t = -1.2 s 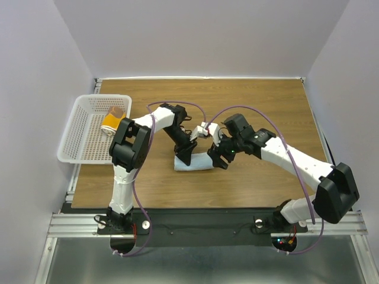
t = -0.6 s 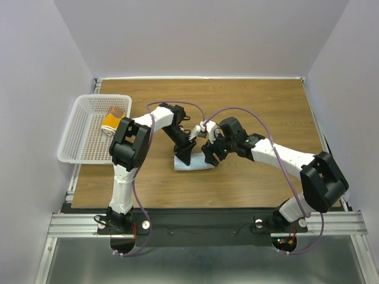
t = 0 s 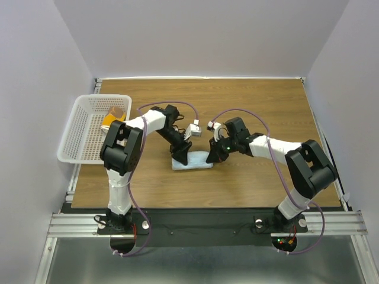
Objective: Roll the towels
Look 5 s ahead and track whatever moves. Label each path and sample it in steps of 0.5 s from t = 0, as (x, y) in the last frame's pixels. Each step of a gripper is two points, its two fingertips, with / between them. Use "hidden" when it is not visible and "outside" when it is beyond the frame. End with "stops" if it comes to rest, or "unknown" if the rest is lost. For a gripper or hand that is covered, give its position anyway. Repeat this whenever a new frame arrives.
light blue rolled towel: (192, 160) (192, 160) (193, 160) (196, 159) (181, 148) (137, 121) (100, 100) (97, 113) (96, 117) stops
robot's left gripper: (187, 157)/(187, 164) (176, 135)/(179, 154) (190, 149)/(188, 168) (193, 150)/(190, 166) (192, 153)/(192, 159) (163, 104)/(167, 109) (97, 98)/(103, 99) (95, 111)/(100, 112) (94, 116)/(99, 117) (92, 113)/(97, 114) (88, 113)/(94, 114)
robot's right gripper: (208, 161)/(208, 161) (205, 161)/(205, 160) (204, 160)/(204, 160) (203, 160)/(203, 160) (204, 156)/(210, 157) (225, 132)/(233, 133) (228, 135)/(237, 136) (230, 140)/(241, 140) stops

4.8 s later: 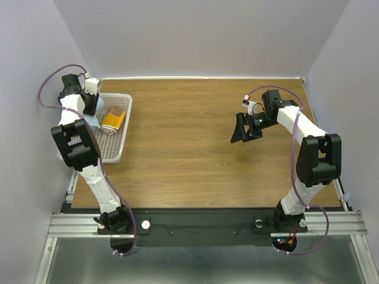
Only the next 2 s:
robot's left gripper: (89, 112)/(94, 113) (92, 118)/(97, 119) (91, 117)/(101, 119) (79, 100)/(97, 105) (133, 81)/(151, 94)
robot's right gripper: (231, 142)/(242, 141) (231, 142)/(242, 142) (231, 142)/(242, 142) (231, 138)/(241, 138) (239, 131)/(251, 128)

